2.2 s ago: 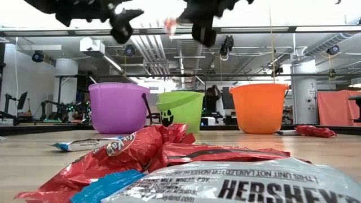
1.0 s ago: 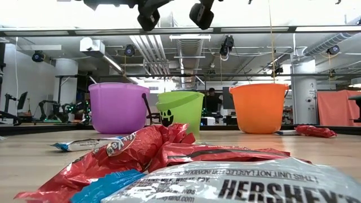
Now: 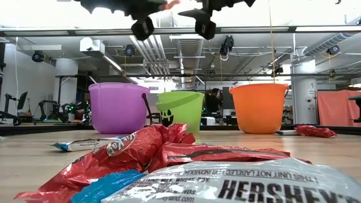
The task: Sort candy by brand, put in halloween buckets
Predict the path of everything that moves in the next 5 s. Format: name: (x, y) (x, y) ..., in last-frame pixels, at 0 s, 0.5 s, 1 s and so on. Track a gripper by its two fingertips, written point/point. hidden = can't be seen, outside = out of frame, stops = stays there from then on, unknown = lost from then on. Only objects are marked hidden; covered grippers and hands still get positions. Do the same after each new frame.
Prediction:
small pink-orange wrapped candy: (169, 5) (127, 74) hidden hidden hidden hidden hidden hidden hidden hidden hidden
robot's left gripper: (166, 5)/(166, 5) (123, 70)/(123, 70) (113, 93)/(115, 93) (113, 90)/(117, 88) (134, 59)/(137, 56) (136, 59)/(139, 56) (138, 57)/(142, 54) (141, 53)/(144, 48) (120, 49)/(124, 44) (93, 38)/(96, 28) (101, 88)/(104, 78)
robot's right gripper: outside/(179, 13) (187, 24)/(191, 39) (227, 43)/(236, 55) (298, 83)/(306, 85) (320, 134)/(329, 130) (311, 125)/(319, 121) (323, 135)/(326, 133) (223, 74)/(224, 75) (174, 70)/(175, 70) (180, 77)/(187, 80) (204, 47)/(208, 53)

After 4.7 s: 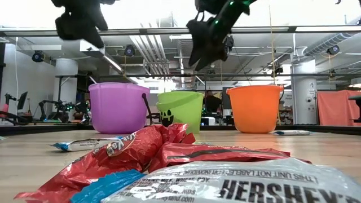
white and blue Hershey's bar: (87, 144) (87, 144) (80, 145) (124, 69) (165, 13) (195, 36) (225, 58) (243, 72) hidden hidden hidden
teal and white wrapped candy: (1, 138) (1, 138) (1, 138) (1, 138) (1, 138) (1, 138) (1, 138) (1, 138) hidden hidden (8, 125)
robot's left gripper: (101, 47)/(104, 32) (99, 119)/(102, 117) (97, 150)/(101, 153) (109, 99)/(109, 99) (171, 9)/(171, 8) (178, 7)/(178, 7) (169, 17)/(174, 8) (78, 64)/(82, 61) (12, 101)/(15, 100) outside (5, 139)/(6, 139)
robot's right gripper: (190, 66)/(196, 70) (214, 45)/(218, 52) (228, 50)/(232, 57) (228, 49)/(230, 55) outside/(190, 18) (175, 4)/(176, 18) (181, 20)/(181, 22) (242, 76)/(244, 76) (238, 77)/(244, 77) (234, 75)/(241, 76) (232, 74)/(239, 76)

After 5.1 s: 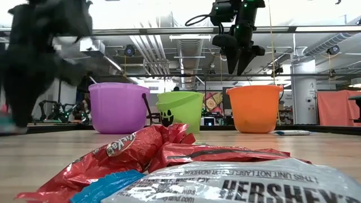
teal and white wrapped candy: (8, 125) (124, 50) hidden hidden hidden hidden hidden hidden hidden hidden hidden
white and blue Hershey's bar: (292, 133) (292, 133) (292, 133) (292, 133) (292, 133) (292, 133) (293, 135) (295, 136) (289, 134) (285, 134) hidden
robot's left gripper: (18, 128)/(19, 128) (134, 49)/(134, 49) (126, 88)/(127, 87) (120, 84)/(123, 81) (127, 40)/(129, 34) (128, 27)/(132, 21) (129, 29)/(133, 24) (134, 32)/(137, 27) (136, 31)/(139, 26) (139, 36)/(141, 32) (139, 36)/(142, 30)
robot's right gripper: (232, 74)/(239, 76) (230, 72)/(238, 74) (246, 60)/(255, 63) (282, 59)/(289, 61) (290, 121)/(295, 118) (291, 133)/(291, 133) (273, 110)/(273, 110) (295, 114)/(292, 116) (311, 150)/(307, 150) (290, 142)/(289, 142) (232, 58)/(232, 58)

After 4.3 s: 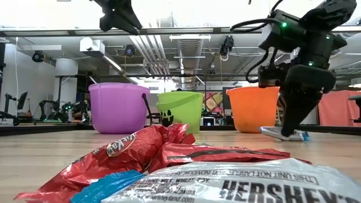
red KitKat bar: (178, 135) (178, 135) (178, 135) (178, 135) (178, 135) (178, 135) (178, 135) (180, 136) (186, 137) (193, 139) (184, 87)
robot's left gripper: (138, 34)/(140, 29) (138, 38)/(141, 34) (139, 30)/(141, 23) (127, 18)/(128, 6) (151, 34)/(151, 12) (176, 106)/(173, 100) (170, 112)/(160, 114) (173, 120)/(155, 124) (193, 132)/(182, 137) (183, 137)/(182, 137) (186, 42)/(186, 42)
robot's right gripper: (296, 148)/(296, 148) (242, 85)/(242, 86) (251, 64)/(252, 64) (249, 75)/(254, 74) (242, 38)/(246, 42) (241, 34)/(244, 39) (242, 35)/(245, 40) (243, 35)/(246, 40) (244, 36)/(247, 40) (244, 36)/(247, 40) (232, 22)/(234, 29)

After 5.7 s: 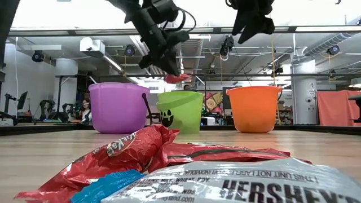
teal and white wrapped candy: hidden hidden hidden hidden hidden hidden hidden (168, 4) (168, 5) (168, 6) (160, 20)
robot's left gripper: (177, 76)/(177, 76) (176, 70)/(180, 69) (162, 31)/(165, 28) (151, 14)/(154, 11) (144, 5)/outside (172, 14)/(170, 5) (169, 7)/outside (159, 6)/outside (170, 6)/outside (171, 4)/(171, 3) (168, 14)/(168, 13)
robot's right gripper: (234, 36)/(239, 43) (253, 31)/(258, 41) outside outside (342, 92)/(342, 93) (190, 11)/(190, 11) (168, 8)/(168, 8) (169, 6)/(169, 6) (168, 11)/(168, 11) (168, 10)/(168, 11) (170, 13)/(171, 23)

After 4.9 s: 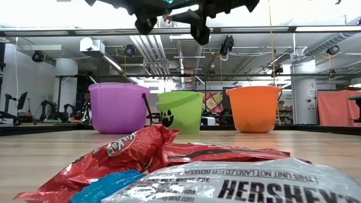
teal and white wrapped candy: (168, 9) (131, 64) hidden hidden hidden hidden hidden hidden hidden hidden hidden
white and blue Hershey's bar: hidden hidden hidden hidden hidden hidden hidden (310, 138) (309, 138) (307, 137) (299, 132)
robot's left gripper: (170, 10)/(170, 9) (133, 64)/(133, 64) (116, 86)/(117, 85) (131, 70)/(132, 66) (137, 52)/(137, 46) (138, 56)/(138, 51) (141, 55)/(142, 51) (143, 54)/(143, 50) (150, 47)/(151, 43) stops
robot's right gripper: (168, 9)/(169, 17) (174, 25)/(179, 39) (181, 32)/(187, 46) (231, 45)/(240, 63) outside outside outside (306, 104)/(306, 104) (308, 116)/(298, 116) (321, 133)/(296, 133) (319, 141)/(315, 141)

